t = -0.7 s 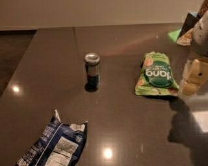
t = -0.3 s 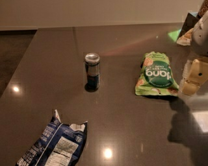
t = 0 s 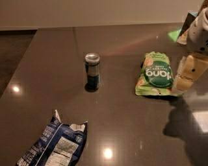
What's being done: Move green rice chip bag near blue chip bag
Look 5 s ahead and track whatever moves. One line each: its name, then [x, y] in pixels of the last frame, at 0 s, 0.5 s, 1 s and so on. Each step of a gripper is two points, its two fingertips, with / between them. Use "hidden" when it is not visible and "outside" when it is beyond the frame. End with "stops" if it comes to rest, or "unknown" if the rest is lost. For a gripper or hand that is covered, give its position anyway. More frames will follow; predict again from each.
green rice chip bag: [158, 76] [158, 76] [158, 76] [158, 76] [158, 76] [159, 74] [160, 72] [159, 72] [157, 73] [155, 78] [154, 86]
robot gripper: [176, 92]/[176, 83] [165, 81]/[171, 75] [155, 77]/[169, 71] [146, 76]/[167, 69] [144, 76]/[168, 69] [148, 76]/[167, 70] [151, 75]/[161, 71] [152, 74]/[156, 71] [151, 76]/[153, 72] [149, 81]/[151, 76] [150, 88]/[151, 83]

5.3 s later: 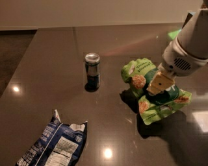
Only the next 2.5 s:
green rice chip bag: [154, 91] [149, 106] [141, 118] [133, 127] [125, 134] [122, 137]
robot gripper: [150, 93]/[151, 88] [146, 108]/[147, 102] [139, 120]/[140, 113] [132, 129]/[133, 122] [125, 137]/[126, 129] [124, 148]/[123, 126]

